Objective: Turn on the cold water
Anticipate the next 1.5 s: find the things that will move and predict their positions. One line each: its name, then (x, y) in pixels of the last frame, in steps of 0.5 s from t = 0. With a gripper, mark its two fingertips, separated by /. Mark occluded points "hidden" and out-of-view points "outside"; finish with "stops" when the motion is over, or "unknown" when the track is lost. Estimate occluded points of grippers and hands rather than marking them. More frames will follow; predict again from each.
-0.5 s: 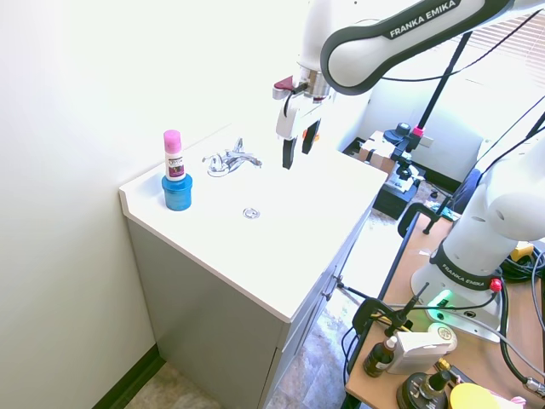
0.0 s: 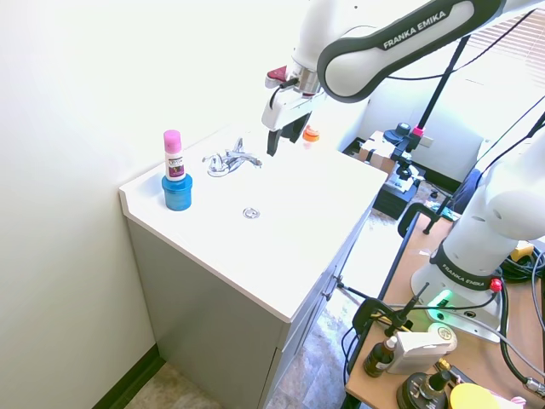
white robot gripper with black fingers: (271, 155)/(293, 142) (242, 134)/(265, 121) (233, 132)/(256, 119) (244, 136)/(266, 123)

